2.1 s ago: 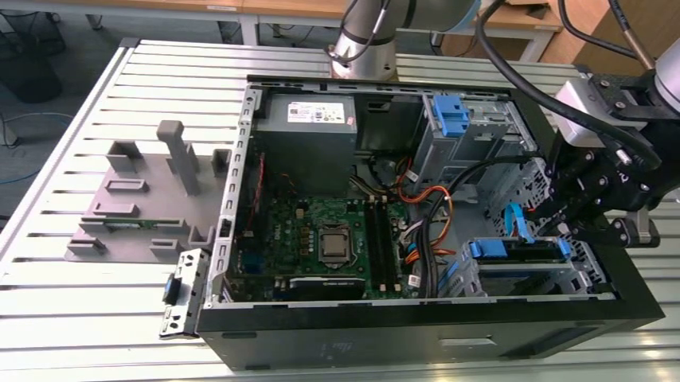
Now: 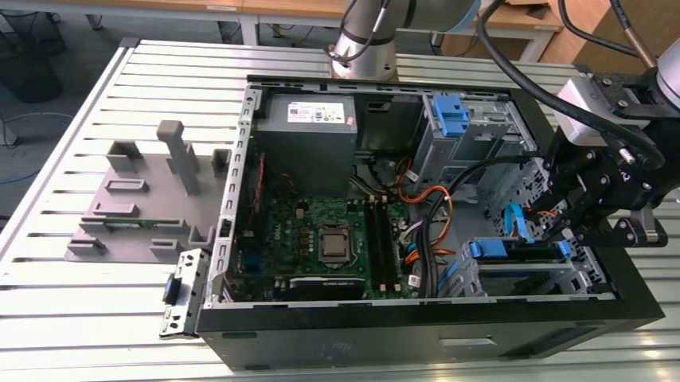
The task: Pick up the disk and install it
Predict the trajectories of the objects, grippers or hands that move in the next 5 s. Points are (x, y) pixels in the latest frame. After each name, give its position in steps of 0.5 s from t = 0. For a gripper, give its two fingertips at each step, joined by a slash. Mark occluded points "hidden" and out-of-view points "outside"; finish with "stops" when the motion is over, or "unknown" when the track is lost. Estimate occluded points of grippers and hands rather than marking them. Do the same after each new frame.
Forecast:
black two-finger gripper: (533, 208)/(547, 236) (534, 207)/(548, 236) (538, 207)/(551, 235) (543, 206)/(557, 233) (543, 205)/(557, 233) (545, 204)/(559, 232) (548, 205)/(562, 232) (549, 207)/(563, 235) (550, 211)/(561, 234) (551, 216)/(559, 233) (552, 220)/(557, 231)

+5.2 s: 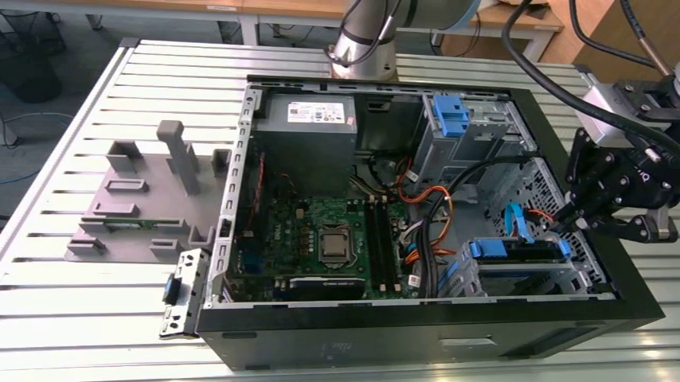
black two-finger gripper: (552, 222)/(556, 230) (549, 221)/(552, 230) (545, 221)/(549, 230) (542, 221)/(545, 229) (544, 226)/(547, 234) (545, 231)/(550, 240) (547, 233)/(551, 242) (549, 233)/(552, 242) (550, 233)/(554, 242) (551, 238)/(556, 246) (552, 238)/(556, 247)

